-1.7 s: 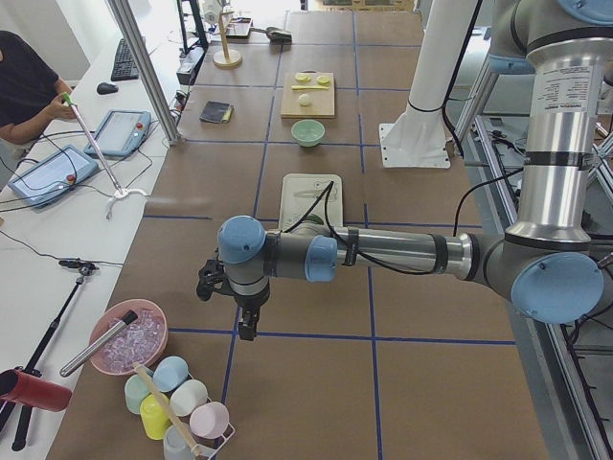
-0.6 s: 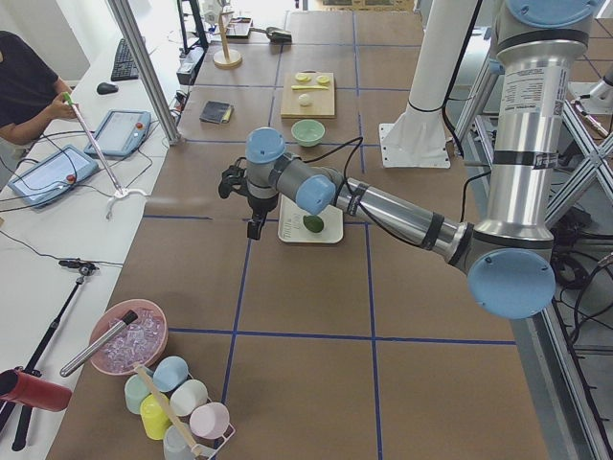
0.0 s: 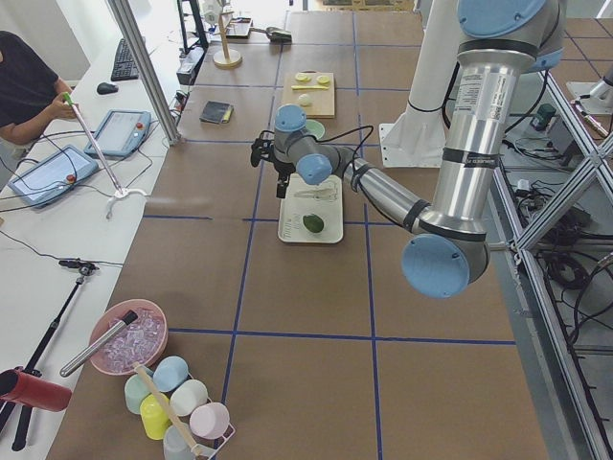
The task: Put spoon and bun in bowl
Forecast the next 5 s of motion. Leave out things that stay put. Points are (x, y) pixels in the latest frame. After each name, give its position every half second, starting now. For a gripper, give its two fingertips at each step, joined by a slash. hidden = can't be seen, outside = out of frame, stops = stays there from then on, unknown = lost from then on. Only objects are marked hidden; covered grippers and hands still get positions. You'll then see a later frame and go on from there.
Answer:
white spoon: (315, 195) (315, 195) (315, 195) (315, 195) (315, 195) (315, 187) (311, 167) (302, 145) (300, 134) stops
robot's left gripper: (282, 197)/(287, 175) (295, 192)/(297, 173) (301, 199)/(302, 182) (305, 199)/(306, 185) (306, 198)/(306, 188) (307, 194)/(307, 190) (302, 170)/(302, 167) (291, 144)/(290, 140) (290, 132)/(288, 129) (294, 129)/(293, 125) (296, 132)/(292, 119)
robot's right gripper: (291, 6)/outside (288, 14)/(287, 8) (287, 22)/(289, 16) (287, 23)/(290, 19) (287, 24)/(290, 19) (286, 25)/(289, 21) (285, 35)/(288, 30) (286, 58)/(290, 51) (293, 80)/(297, 73) (295, 91)/(299, 82) (297, 95)/(301, 86)

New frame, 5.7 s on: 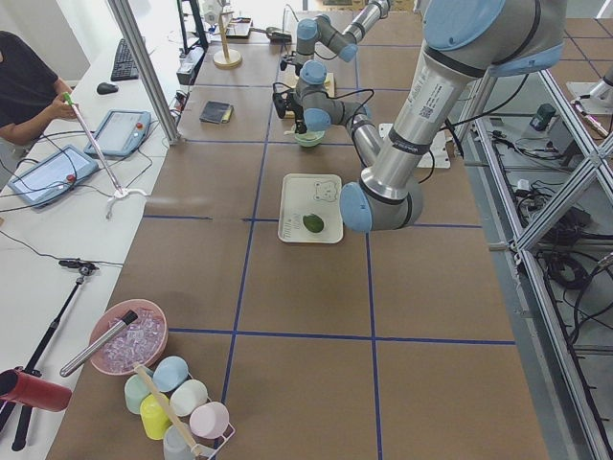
robot's left gripper: (297, 132)/(290, 112) (293, 133)/(286, 113) (288, 138)/(282, 117) (273, 154)/(272, 133) (258, 182)/(264, 162) (243, 205)/(255, 187) (235, 228)/(251, 210) (231, 262)/(249, 241) (258, 295)/(271, 266) (268, 303)/(278, 272) (269, 305)/(280, 274)
robot's right gripper: (300, 102)/(304, 92) (302, 102)/(304, 97) (301, 97)/(302, 95) (293, 94)/(294, 93) (297, 112)/(297, 111) (300, 120)/(301, 115) (299, 119)/(302, 110) (292, 110)/(296, 101) (276, 73)/(278, 64) (274, 34)/(273, 28) (286, 14)/(283, 7)

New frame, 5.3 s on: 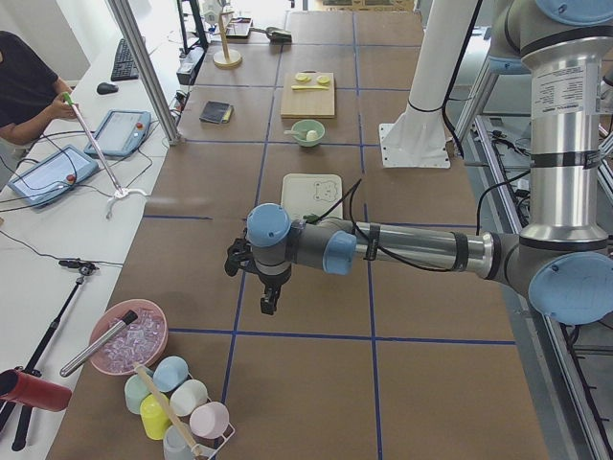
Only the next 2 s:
robot's left gripper: (273, 308)/(283, 277) (280, 316)/(290, 285) (286, 330)/(295, 298) (278, 337)/(285, 302) (276, 336)/(282, 301)

